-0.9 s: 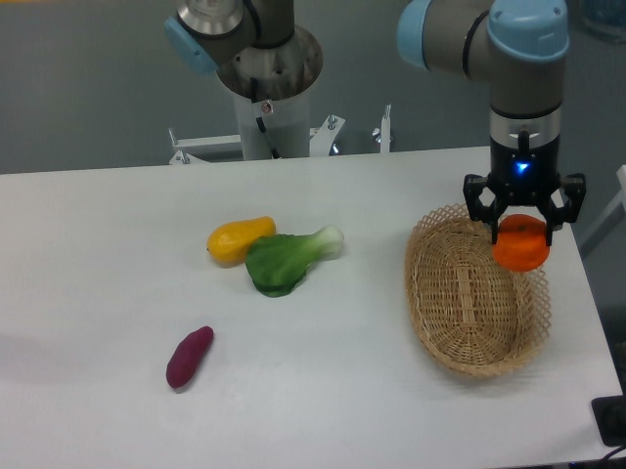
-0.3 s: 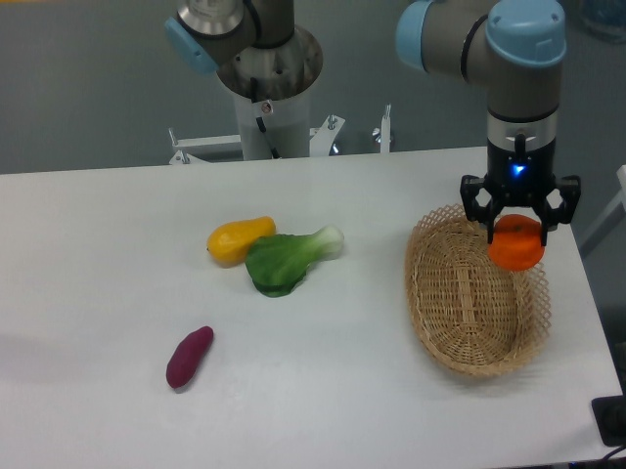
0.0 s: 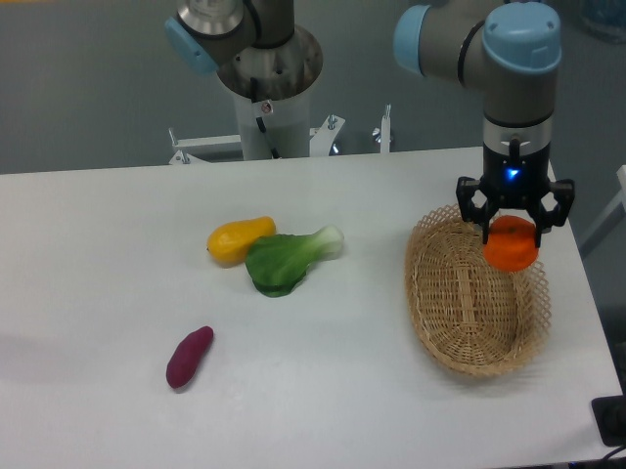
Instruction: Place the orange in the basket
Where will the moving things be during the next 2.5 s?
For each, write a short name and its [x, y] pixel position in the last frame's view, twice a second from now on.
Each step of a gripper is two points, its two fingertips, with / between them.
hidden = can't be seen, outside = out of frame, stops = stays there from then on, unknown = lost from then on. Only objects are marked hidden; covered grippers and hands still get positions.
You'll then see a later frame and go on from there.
orange: [511, 244] [501, 254] [471, 272] [466, 275] [462, 279] [460, 280]
gripper: [531, 242]/[491, 240] [518, 254]/[483, 246] [492, 272]/[460, 264] [490, 274]/[439, 260] [514, 266]/[458, 255] [533, 261]/[474, 250]

